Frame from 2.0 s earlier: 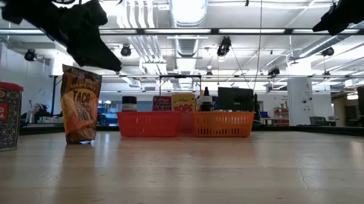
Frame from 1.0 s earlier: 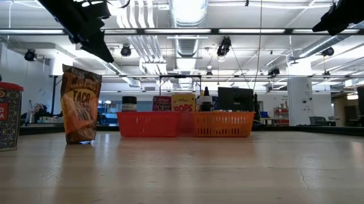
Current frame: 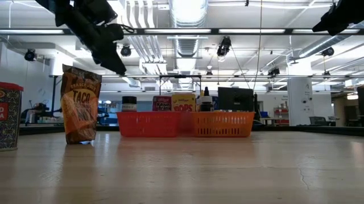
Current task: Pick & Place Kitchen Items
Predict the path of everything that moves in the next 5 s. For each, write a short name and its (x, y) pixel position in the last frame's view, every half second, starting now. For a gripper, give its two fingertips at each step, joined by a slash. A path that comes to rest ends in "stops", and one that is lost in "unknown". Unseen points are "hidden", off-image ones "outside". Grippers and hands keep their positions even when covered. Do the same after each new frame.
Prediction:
spice jar with black lid: (129, 116) (130, 116) (130, 116) (130, 111) (129, 105) (135, 88) (151, 74) (163, 87) (166, 99) (169, 111) (169, 114)
robot's left gripper: (124, 75)/(125, 72) (125, 96)/(127, 94) (130, 103)/(131, 102) (131, 104)/(133, 103) (131, 103)/(132, 102) (132, 75)/(134, 73) (154, 55)/(153, 49) (166, 76)/(166, 73) (169, 94)/(170, 93) (171, 99)/(173, 99) (168, 91)/(170, 90)

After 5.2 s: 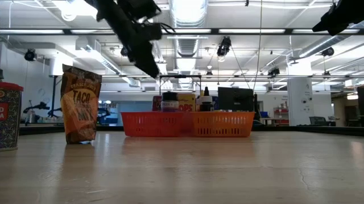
robot's left gripper: (157, 79)/(159, 77) (116, 52)/(121, 47) (79, 40)/(90, 26) (22, 42)/(40, 32) outside/(10, 33) outside outside outside outside outside outside

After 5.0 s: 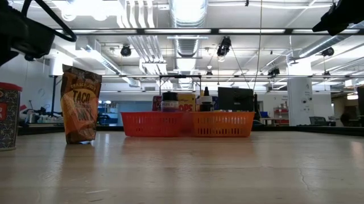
patterned tin with red lid: (3, 117) (5, 99) (46, 72) (97, 65) (142, 66) (161, 79) (166, 88) (164, 99) (163, 110) (163, 115) (164, 115)
robot's left gripper: outside outside (43, 70)/(52, 68) (102, 61)/(107, 58) (147, 64)/(149, 60) (168, 79)/(168, 78) (171, 84)/(170, 83) (168, 93)/(167, 93) (167, 98)/(167, 98) (170, 108)/(169, 110) (172, 105)/(170, 107)

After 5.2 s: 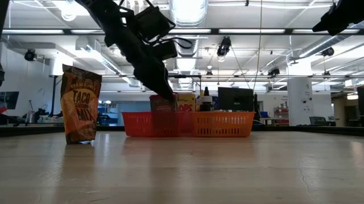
robot's left gripper: (174, 100)/(173, 101) (176, 89)/(175, 90) (169, 60)/(169, 58) (168, 78)/(168, 77) (164, 94)/(164, 94) (164, 104)/(164, 104) (163, 102)/(163, 102) (158, 99)/(158, 99) (134, 49)/(135, 48) (105, 37)/(112, 23) (81, 56)/(94, 47)

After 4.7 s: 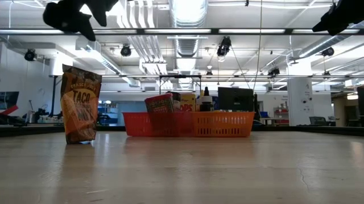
taco seasoning pouch: (80, 105) (80, 105) (80, 105) (80, 105) (80, 105) (99, 79) (123, 71) (139, 77) (141, 95) (143, 108) (144, 111)
robot's left gripper: (96, 41)/(106, 27) (76, 63)/(90, 56) (77, 72)/(91, 67) (78, 86)/(90, 83) (86, 85)/(86, 85) (94, 67)/(94, 67) (125, 55)/(125, 55) (136, 64)/(136, 64) (139, 81)/(139, 81) (142, 97)/(142, 97) (145, 93)/(147, 93)

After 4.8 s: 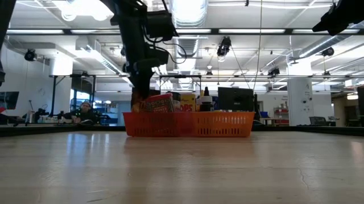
robot's left gripper: (145, 99)/(146, 100) (144, 81)/(147, 81) (137, 54)/(142, 50) (131, 38)/(136, 33) (143, 29)/(145, 24) (155, 33)/(156, 31) (157, 64)/(156, 65) (142, 57)/(144, 56) (142, 68)/(143, 67) (156, 76)/(156, 75) (155, 95)/(155, 98)

